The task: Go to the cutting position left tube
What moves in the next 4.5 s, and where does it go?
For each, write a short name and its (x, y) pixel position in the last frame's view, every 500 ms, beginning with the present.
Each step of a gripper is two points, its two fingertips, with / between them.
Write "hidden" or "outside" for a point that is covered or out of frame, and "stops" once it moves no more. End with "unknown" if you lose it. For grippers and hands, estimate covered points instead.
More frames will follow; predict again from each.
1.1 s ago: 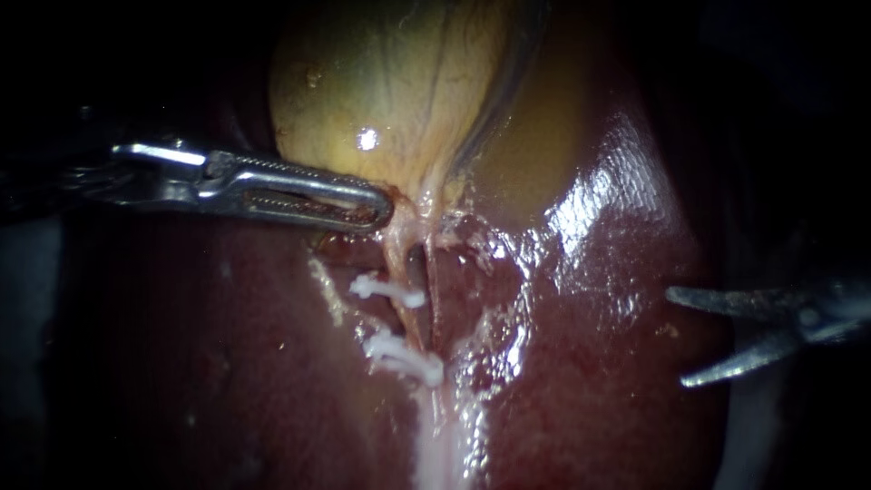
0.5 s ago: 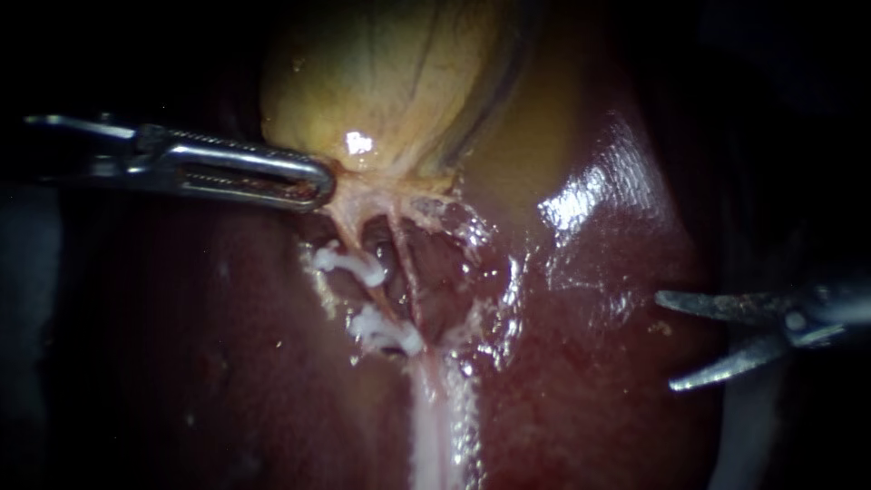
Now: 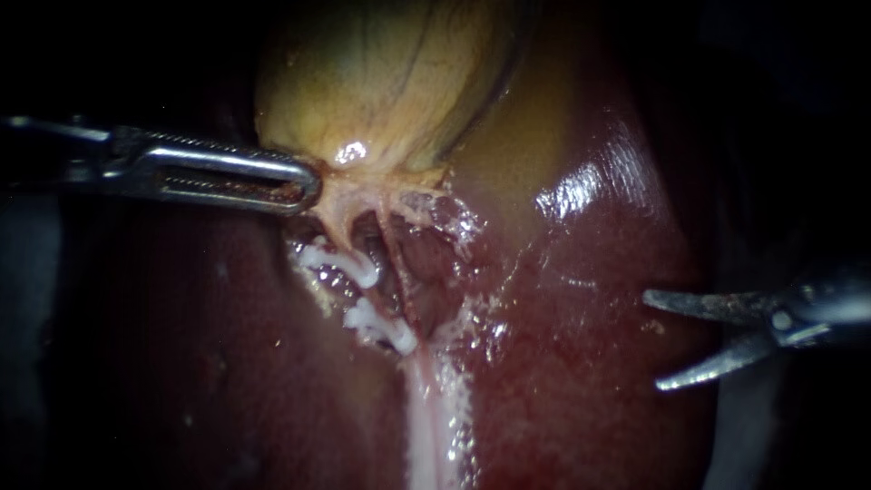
left gripper: (320, 181)/(314, 195) (325, 188)/(320, 200) (325, 189)/(320, 201) (325, 191)/(320, 203) (325, 192)/(320, 204) (327, 193)/(321, 205) (330, 194)/(325, 206) (334, 195)/(329, 207) stops
right gripper: (644, 295)/(656, 385) (536, 293)/(540, 381) (480, 290)/(477, 374) (425, 287)/(414, 367) (369, 284)/(351, 359) (366, 288)/(326, 350) (366, 293)/(310, 349) (365, 298)/(304, 353) (364, 302)/(298, 356) (362, 305)/(292, 359)

